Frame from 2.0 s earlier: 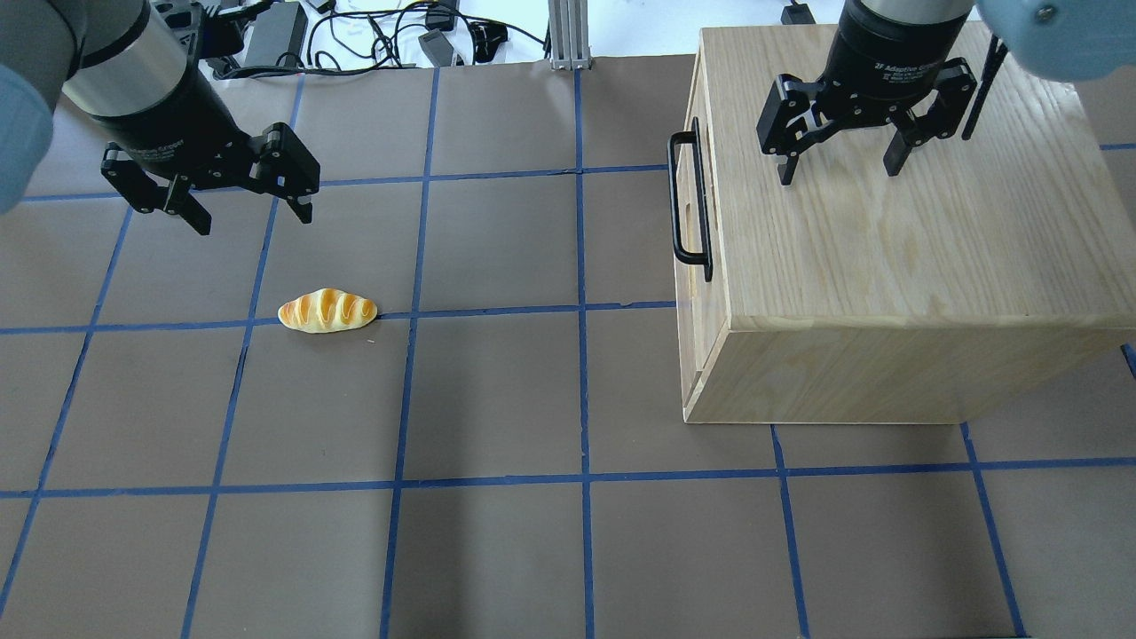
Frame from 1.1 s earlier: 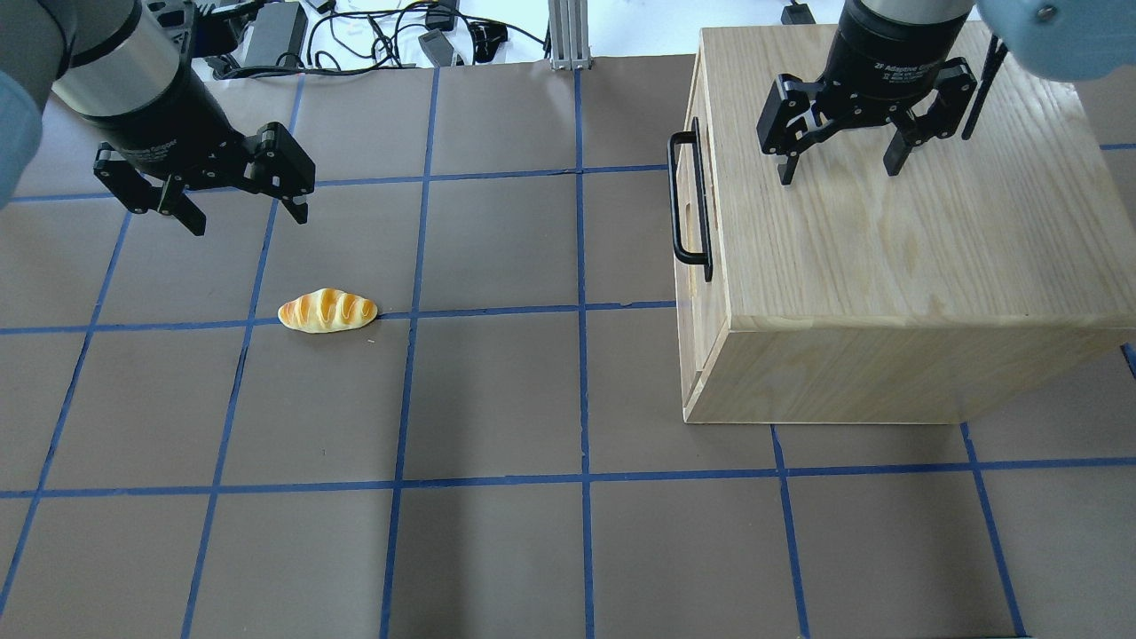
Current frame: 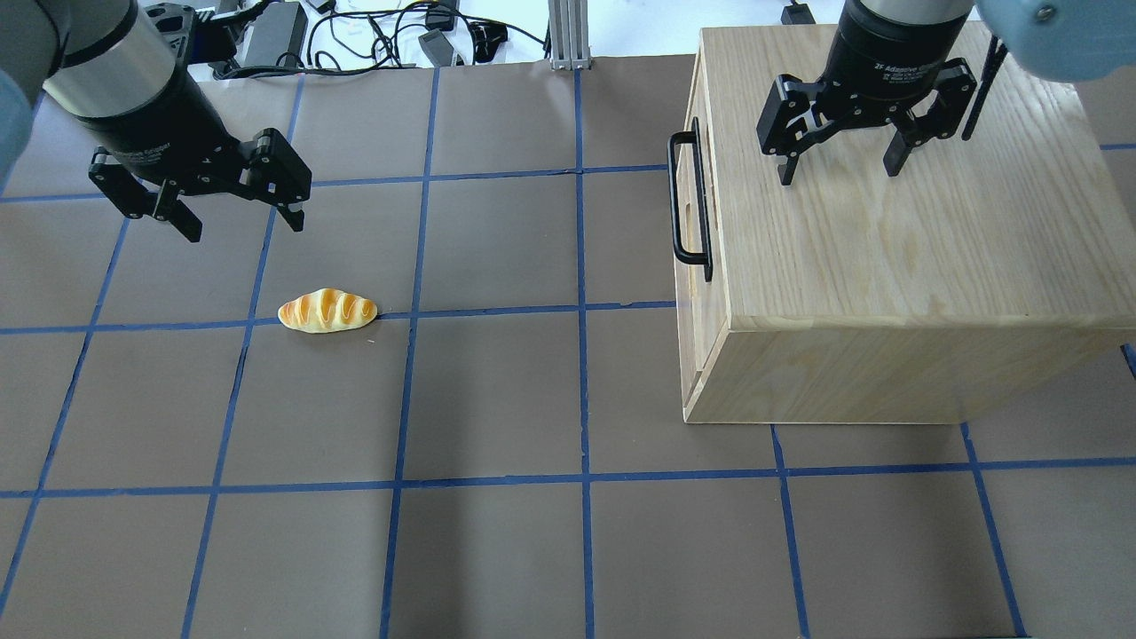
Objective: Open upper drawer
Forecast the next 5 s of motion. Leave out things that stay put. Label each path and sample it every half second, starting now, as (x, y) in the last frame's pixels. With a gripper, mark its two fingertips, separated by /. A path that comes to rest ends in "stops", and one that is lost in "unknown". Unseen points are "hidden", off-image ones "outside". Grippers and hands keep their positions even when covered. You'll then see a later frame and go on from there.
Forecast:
robot's left gripper: (203, 234)/(297, 224) (210, 226)/(303, 217) (256, 205)/(347, 194) (364, 201)/(450, 185) (488, 207)/(567, 183) (576, 212)/(649, 176) (610, 219)/(683, 183) (616, 228)/(687, 193) (614, 230)/(686, 196) (603, 225)/(676, 195) (589, 215)/(662, 188)

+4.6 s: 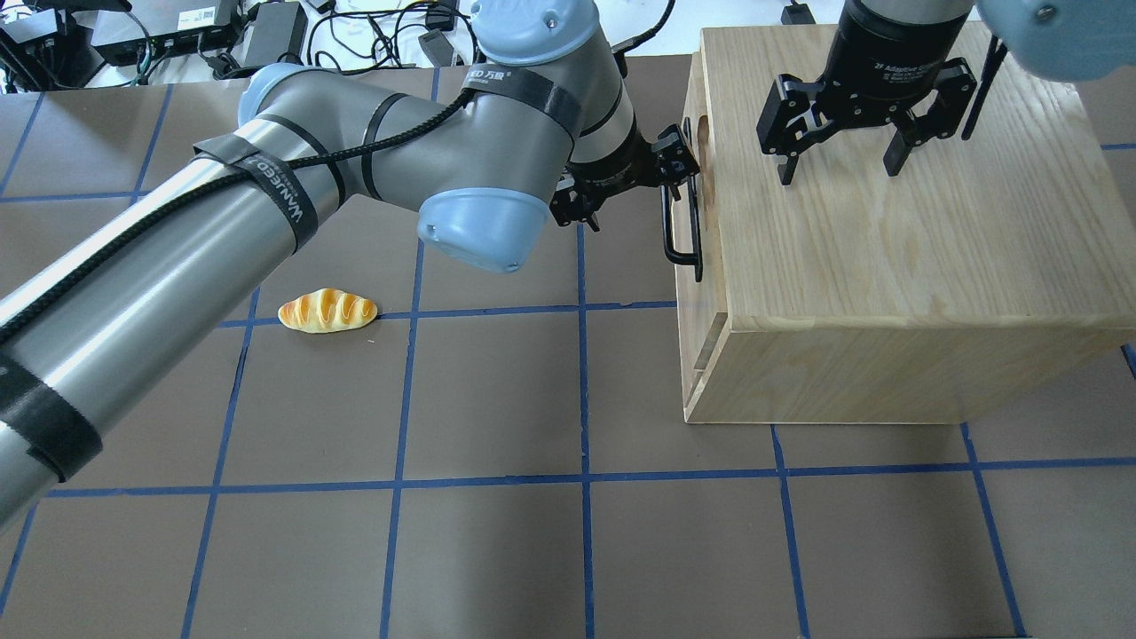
wooden upper drawer with black handle: (843, 208) (830, 208) (817, 208) (800, 208) (775, 208) (751, 208) (730, 208) (721, 208) (712, 209) (702, 210) (701, 211)
robot's left gripper: (598, 223)/(671, 195) (587, 210)/(661, 184) (567, 197)/(640, 172) (546, 194)/(619, 171) (522, 189)/(593, 166) (504, 186)/(575, 164) (477, 183)/(548, 161) (467, 182)/(540, 162) (456, 181)/(529, 163) (449, 180)/(522, 163) (446, 180)/(520, 164)

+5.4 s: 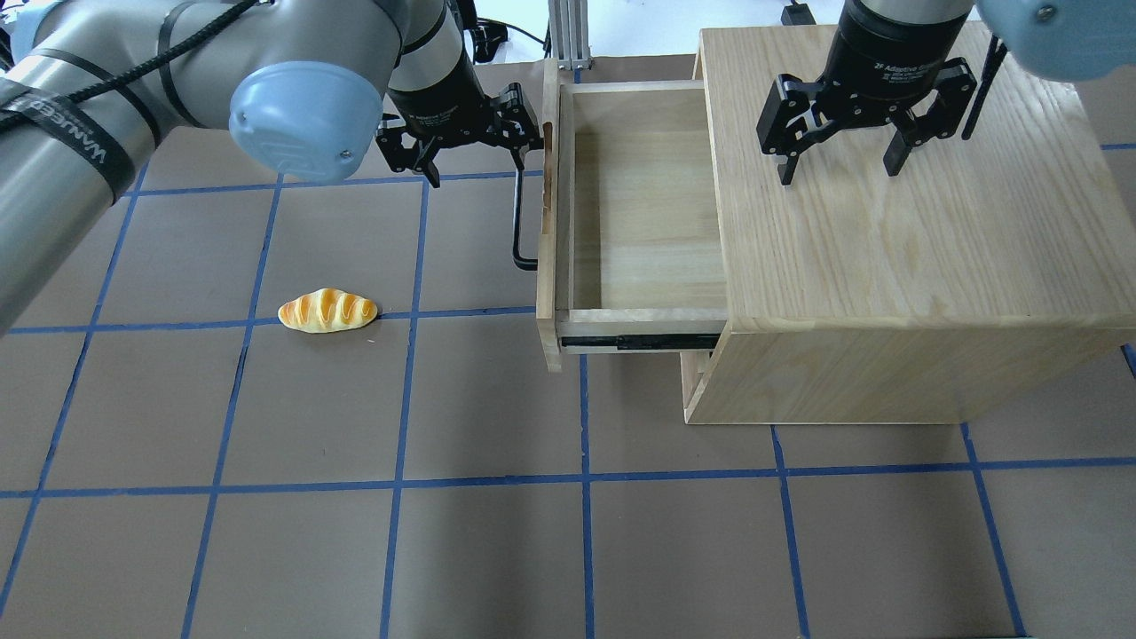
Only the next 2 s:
robot's left gripper: (439, 180)/(515, 163) (396, 163)/(478, 142) (287, 142)/(373, 119) (139, 159)/(234, 143) (133, 171)/(230, 160)

